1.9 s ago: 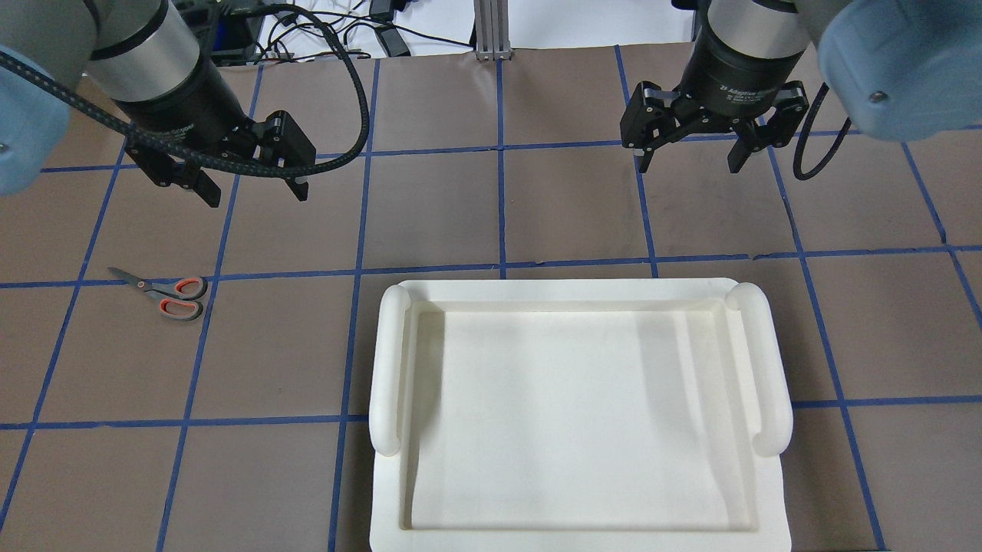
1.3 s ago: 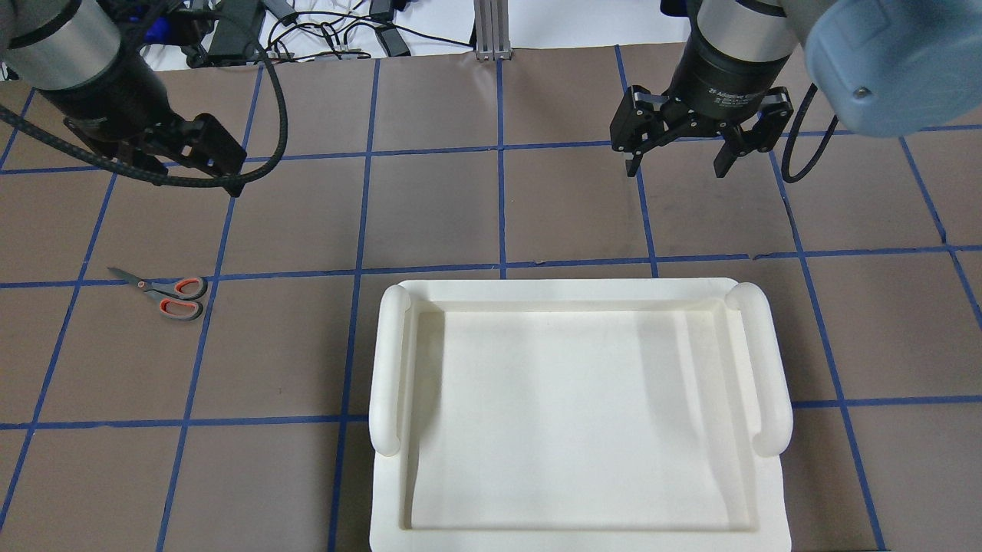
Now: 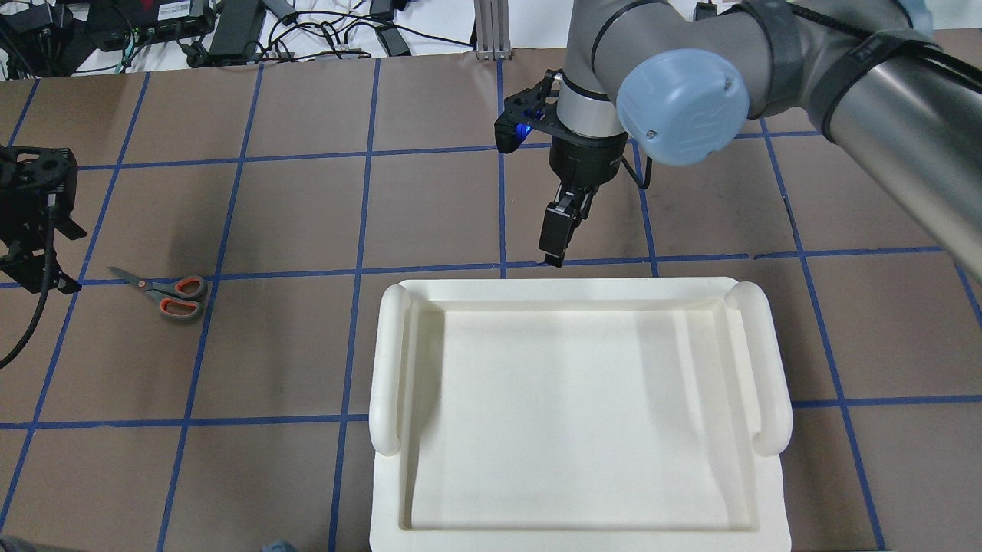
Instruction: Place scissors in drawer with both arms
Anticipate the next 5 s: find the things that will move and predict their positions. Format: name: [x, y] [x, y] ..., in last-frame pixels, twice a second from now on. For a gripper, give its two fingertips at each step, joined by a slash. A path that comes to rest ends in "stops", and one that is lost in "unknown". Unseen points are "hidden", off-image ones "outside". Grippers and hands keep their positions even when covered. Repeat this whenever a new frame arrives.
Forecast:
wooden drawer with white handle: hidden hidden hidden hidden [555, 374] [555, 368] [553, 348] [552, 334] [551, 320] [550, 311] [549, 301]
cabinet with white tray top: [580, 416] [580, 416] [580, 416] [580, 416] [580, 416] [580, 416] [577, 391] [576, 377] [575, 365] [575, 370] [576, 378]
robot's left gripper: [81, 239]/[77, 289] [111, 250]/[95, 298] [137, 265]/[113, 311] [147, 272]/[120, 317] [158, 277]/[134, 319] [165, 276]/[144, 313] [169, 276]/[148, 312] [168, 277]/[148, 310] [166, 279]/[148, 308] [162, 286]/[152, 301] [151, 276]/[141, 291]
robot's right gripper: [556, 259]/[582, 216] [552, 285]/[554, 240] [556, 296]/[547, 254] [554, 299]/[545, 259] [552, 290]/[543, 253] [553, 273]/[544, 238] [549, 259]/[541, 227] [547, 245]/[538, 214] [548, 235]/[539, 204] [549, 222]/[540, 191] [546, 214]/[538, 184]

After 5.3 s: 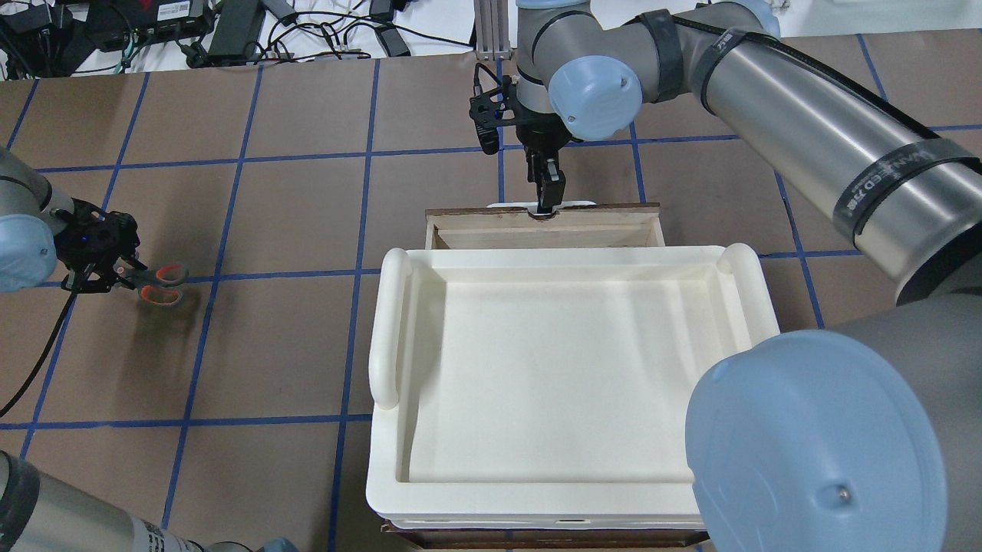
orange-handled scissors: [144, 281] [129, 261] [115, 232] [129, 206] [170, 186] [231, 169] [301, 164] [376, 184] [458, 214] [496, 231] [519, 248]
cabinet with white tray top: [577, 383] [577, 389] [579, 403] [580, 413] stops
robot's left gripper: [143, 268]/[134, 284] [127, 250]/[117, 266] [105, 222]/[95, 239] [122, 194]/[111, 212] [172, 173]/[162, 192] [221, 153]/[215, 173] [306, 159]/[304, 178] [392, 186]/[392, 205] [456, 210]/[458, 229] [497, 229]/[500, 248] [528, 257]/[530, 276]
robot's right gripper: [546, 211]/[537, 181] [547, 206]/[538, 177] [547, 199]/[539, 172] [546, 193]/[538, 164] [550, 173]/[549, 124] [574, 144]/[589, 87] [631, 146]/[676, 93] [629, 153]/[709, 133] [611, 162]/[695, 166] [615, 165]/[701, 171] [625, 166]/[712, 170]

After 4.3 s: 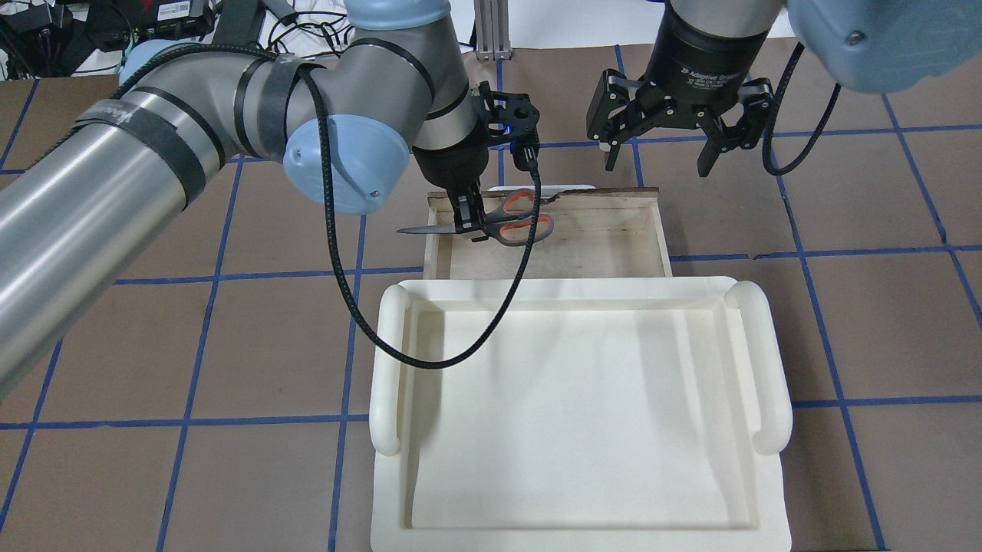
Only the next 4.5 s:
orange-handled scissors: [488, 224] [511, 242] [533, 259] [547, 271] [550, 277] stops
robot's left gripper: [483, 221]/[486, 239] [520, 250]/[523, 268] [534, 266]/[537, 284] [540, 279]/[543, 297] [542, 260]/[548, 301] [510, 210]/[519, 260] [411, 152]/[433, 199] [291, 139]/[340, 168] [224, 157]/[292, 164] [189, 169]/[268, 168]
robot's right gripper: [612, 164]/[697, 169] [621, 166]/[708, 171] [632, 166]/[719, 169] [630, 164]/[716, 166] [624, 149]/[709, 152] stops

